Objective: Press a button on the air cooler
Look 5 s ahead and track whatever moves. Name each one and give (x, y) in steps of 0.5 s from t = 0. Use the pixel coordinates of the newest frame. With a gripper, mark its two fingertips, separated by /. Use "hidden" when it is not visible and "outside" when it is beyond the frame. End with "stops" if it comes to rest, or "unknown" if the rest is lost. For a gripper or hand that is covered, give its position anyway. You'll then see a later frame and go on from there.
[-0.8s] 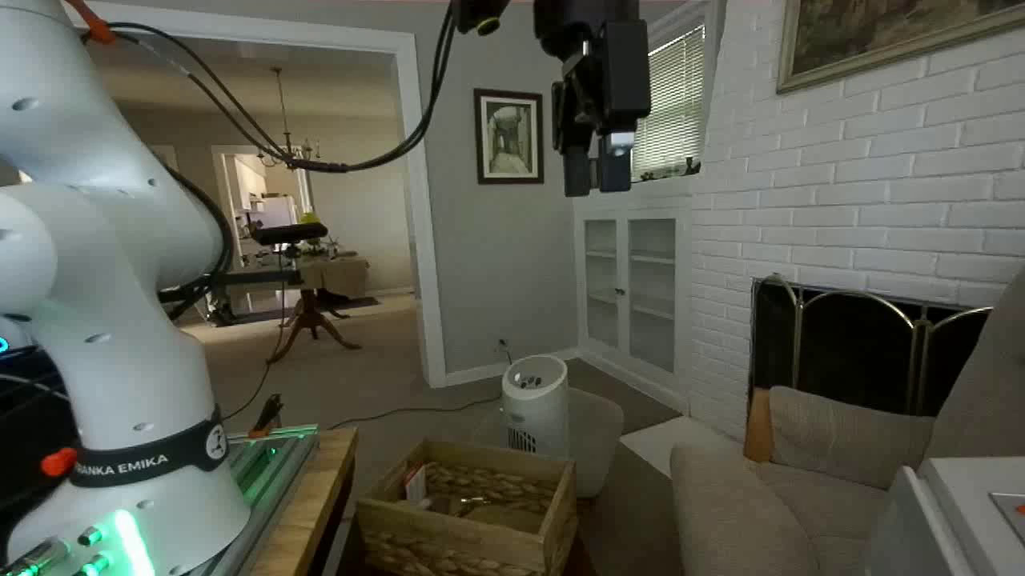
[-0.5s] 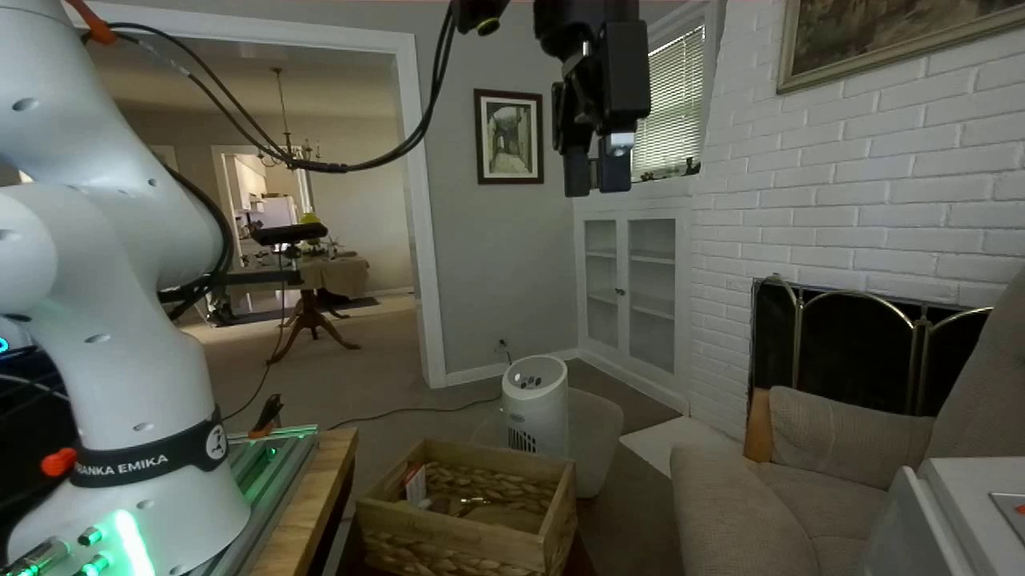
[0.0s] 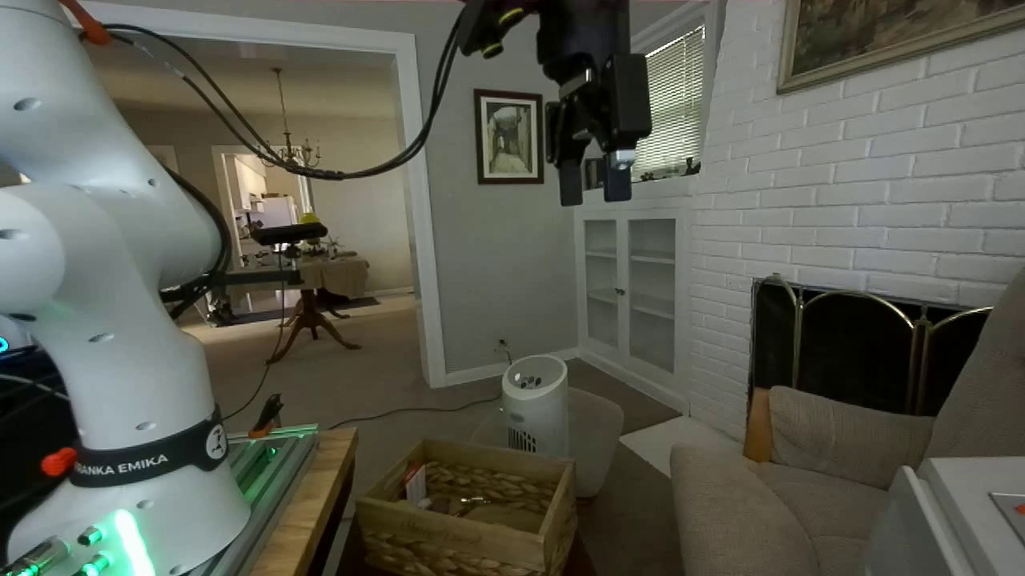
gripper: (617, 201)/(575, 206) (580, 241)/(534, 245) (556, 271)/(508, 277) (556, 272)/(508, 277) (536, 297)/(493, 300) (518, 323)/(494, 322) (509, 341)/(508, 340) (510, 350)/(510, 350) (511, 351)/(510, 351) (517, 366)/(517, 366) (518, 374)/(517, 374)

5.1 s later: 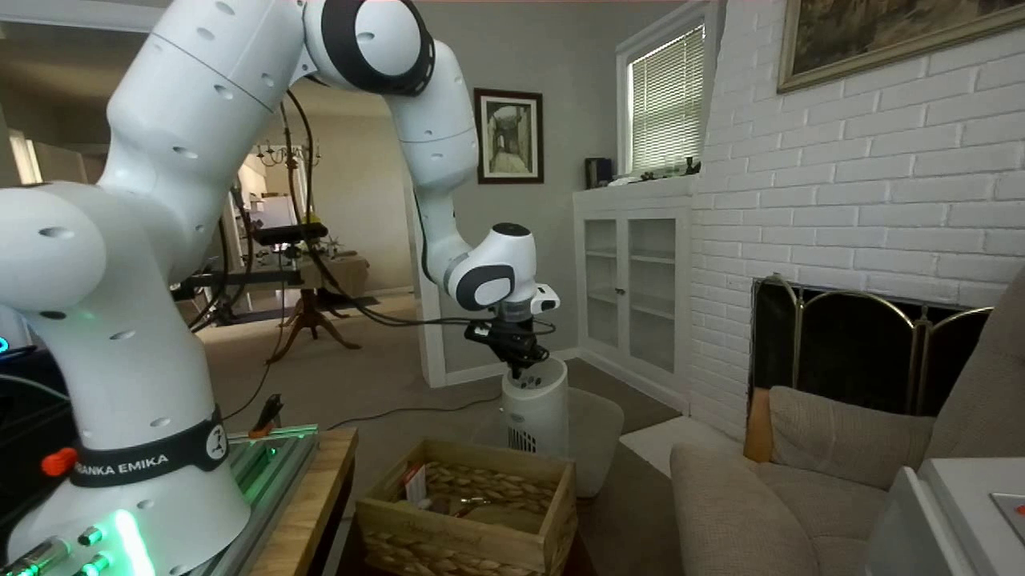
gripper: (517, 376)/(517, 376) (519, 380)/(519, 380) (521, 383)/(521, 383) (521, 384)/(521, 384) (522, 383)/(521, 383) (520, 382)/(520, 382) (517, 380)/(516, 380) (503, 362)/(503, 362) (496, 346)/(485, 344) (483, 335)/(457, 330) (481, 331)/(452, 324)

